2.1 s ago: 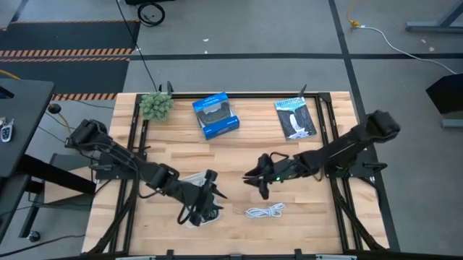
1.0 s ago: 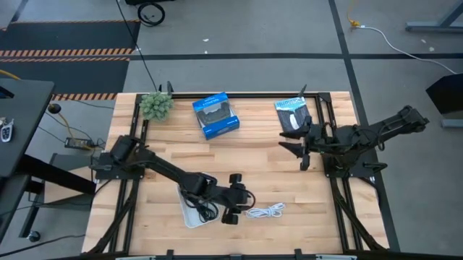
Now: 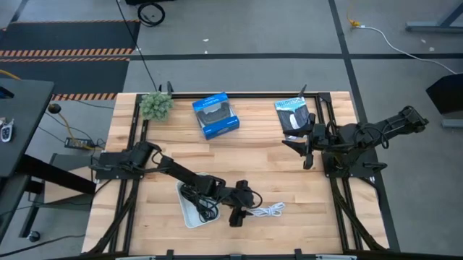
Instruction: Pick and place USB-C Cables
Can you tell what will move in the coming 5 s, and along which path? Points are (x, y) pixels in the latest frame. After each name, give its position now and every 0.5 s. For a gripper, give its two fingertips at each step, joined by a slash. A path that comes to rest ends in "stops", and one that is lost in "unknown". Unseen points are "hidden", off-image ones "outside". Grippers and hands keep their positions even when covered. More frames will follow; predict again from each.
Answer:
white coiled cable: (265, 211) (251, 206) (232, 200) (200, 191) (198, 193) (198, 195) (200, 198) (201, 199) (204, 201) (207, 203) (209, 203)
robot's left gripper: (254, 205)/(253, 216) (252, 209)/(251, 209) (213, 194)/(213, 194) (184, 182)/(184, 183) (186, 180)/(185, 181) (189, 182)/(188, 182) (189, 186)/(189, 186) (190, 190)/(189, 190) (195, 193)/(194, 194) (199, 191)/(196, 193) (206, 190)/(200, 194)
robot's right gripper: (283, 142)/(284, 133) (283, 142)/(284, 133) (282, 144)/(283, 135) (280, 145)/(281, 137) (280, 145)/(281, 137) (279, 145)/(280, 137) (279, 145)/(280, 137) (276, 149)/(277, 141) (274, 153)/(275, 145) stops

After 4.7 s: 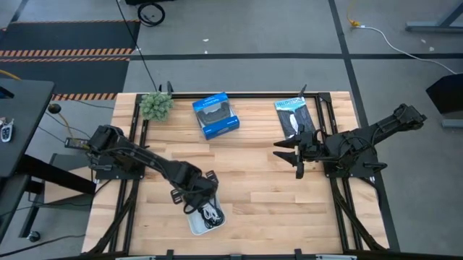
robot's left gripper: (203, 192)/(199, 194) (209, 190)/(202, 196) (210, 187)/(206, 191) (208, 187)/(206, 190) (200, 179)/(200, 179) (203, 168)/(203, 168) (196, 153)/(196, 154) (188, 146)/(188, 146) (177, 138)/(177, 138) (176, 139)/(176, 139) (180, 142)/(180, 142)
robot's right gripper: (274, 153)/(275, 145) (274, 153)/(275, 145) (274, 153)/(275, 145) (274, 153)/(275, 145) (281, 160)/(280, 151) (285, 161)/(284, 152) (290, 154)/(290, 146) (289, 156)/(289, 149) (287, 149)/(287, 147) stops

